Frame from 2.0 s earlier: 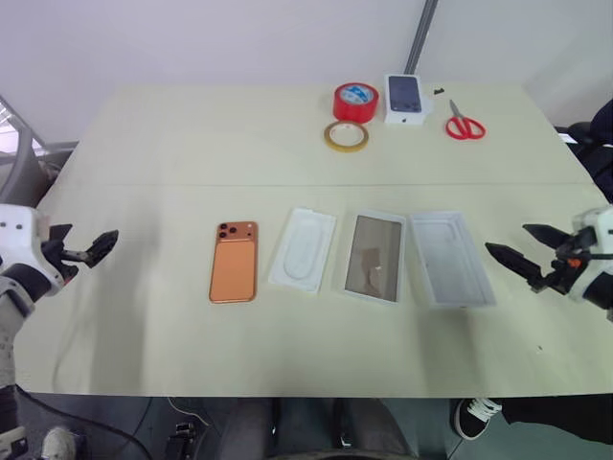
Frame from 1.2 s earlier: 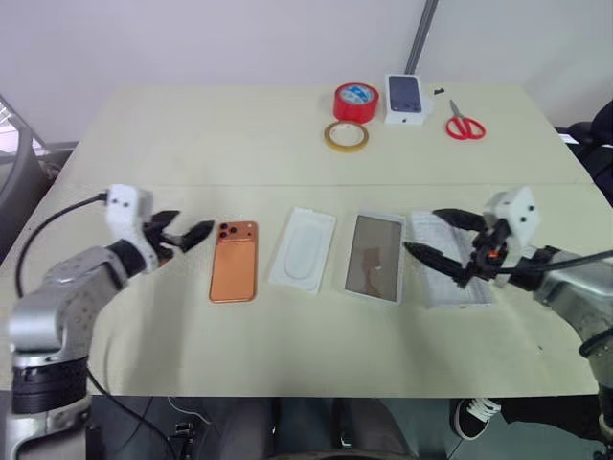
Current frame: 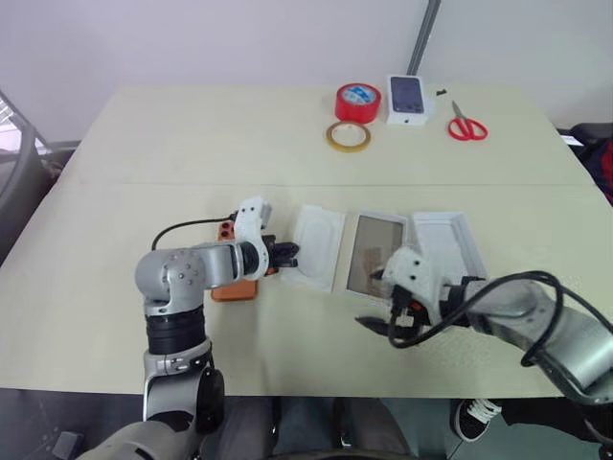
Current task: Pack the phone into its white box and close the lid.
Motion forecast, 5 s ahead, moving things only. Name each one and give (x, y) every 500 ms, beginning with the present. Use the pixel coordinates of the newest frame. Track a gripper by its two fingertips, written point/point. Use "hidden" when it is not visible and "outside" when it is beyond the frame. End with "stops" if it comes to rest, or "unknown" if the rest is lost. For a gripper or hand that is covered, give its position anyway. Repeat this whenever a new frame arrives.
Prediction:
white moulded insert tray: (314, 247) (288, 214) (280, 201) (313, 229) (320, 246) (321, 247) (321, 247) (321, 250) (320, 259) stops
white box base with brown interior: (375, 257) (371, 261) (322, 253) (320, 253) (320, 253) (320, 253) (320, 253) (320, 255) (321, 261) stops
left gripper: (299, 247)/(297, 263) (274, 219)/(272, 232) (264, 206)/(262, 218) (297, 231)/(293, 246) (306, 237)/(293, 245) (261, 232)/(241, 222) (255, 260)/(238, 241) (257, 262)/(240, 244) (251, 257)/(234, 244) (216, 251)/(201, 257) (246, 262)/(222, 271)
right gripper: (354, 319)/(371, 275) (357, 306)/(365, 296) (314, 304)/(316, 284) (355, 270)/(365, 235) (356, 251)/(368, 224) (328, 226)/(327, 220) (317, 237)/(317, 230) (310, 273)/(312, 268) (299, 279)/(301, 274) (267, 259)/(269, 253) (260, 269)/(262, 264)

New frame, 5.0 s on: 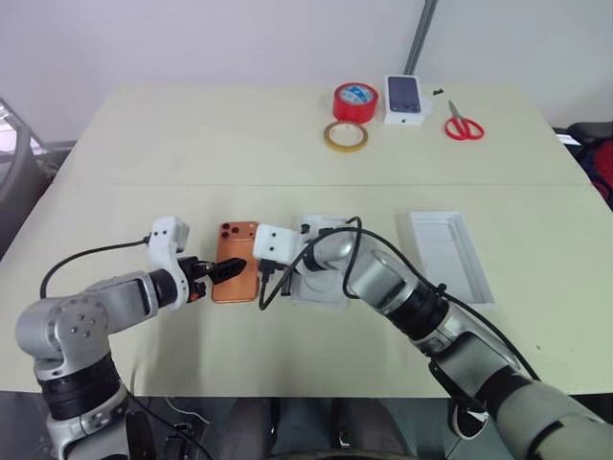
orange phone: (236, 262) (243, 258) (241, 258) (243, 255) (267, 250) (319, 251) (323, 257) (322, 260) (330, 259) (363, 265) (398, 277)
white box base with brown interior: (321, 261) (321, 261) (321, 261) (321, 261) (321, 261) (321, 261) (321, 261) (321, 261) (329, 261) (363, 267) (399, 278)
white box lid with orange phone picture: (451, 259) (451, 259) (451, 259) (451, 259) (451, 259) (451, 259) (451, 259) (451, 259) (453, 260) (459, 263) (464, 264)
left gripper: (246, 262)/(222, 271) (260, 260)/(233, 270) (247, 255)/(234, 263) (241, 249)/(235, 257) (260, 243)/(254, 251) (312, 241)/(306, 250) (324, 243)/(306, 253) (279, 244)/(269, 249) (293, 263)/(287, 260) (336, 269)/(331, 266) (370, 278)/(365, 275)
right gripper: (260, 269)/(262, 264) (262, 270)/(264, 264) (262, 271)/(264, 265) (270, 259)/(272, 254) (307, 239)/(310, 235) (371, 237)/(374, 233) (370, 237)/(374, 233) (374, 250)/(377, 246) (367, 265)/(370, 261) (389, 274)/(391, 269) (424, 287)/(426, 282)

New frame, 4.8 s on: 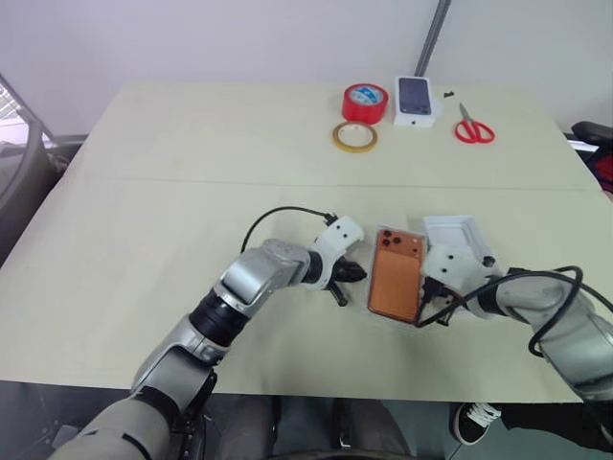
white box lid with orange phone picture: (463, 264) (466, 264) (468, 264) (471, 263) (454, 237) (376, 208) (369, 241) (372, 262) (369, 266) (385, 263) (400, 269)
left gripper: (367, 275)/(362, 272) (374, 284)/(369, 280) (361, 264)/(356, 260) (351, 270)/(348, 265) (328, 267)/(327, 262) (303, 237)/(300, 232) (341, 248)/(338, 244) (371, 254)/(368, 250) (337, 253)/(333, 249) (350, 264)/(346, 260) (368, 274)/(364, 269)
right gripper: (421, 287)/(423, 281) (428, 288)/(430, 283) (438, 278)/(449, 264) (440, 274)/(450, 263) (427, 249)/(432, 245) (366, 215)/(372, 212) (367, 219)/(373, 216) (409, 229)/(427, 206) (410, 250)/(421, 232) (407, 261)/(419, 246) (416, 270)/(429, 255)

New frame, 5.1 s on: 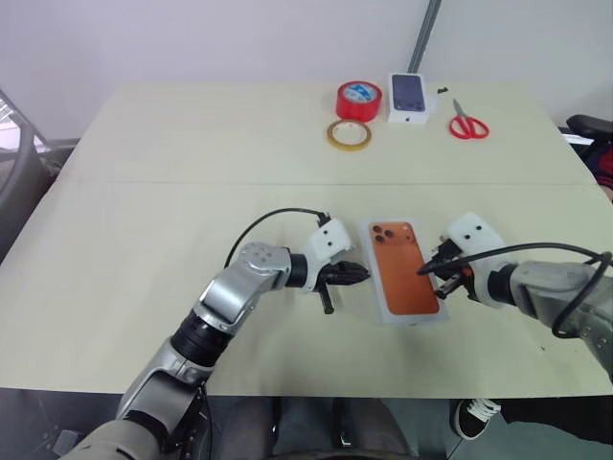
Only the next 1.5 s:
left gripper: (371, 276)/(367, 271) (373, 279)/(369, 275) (368, 269)/(365, 265) (370, 263)/(367, 259)

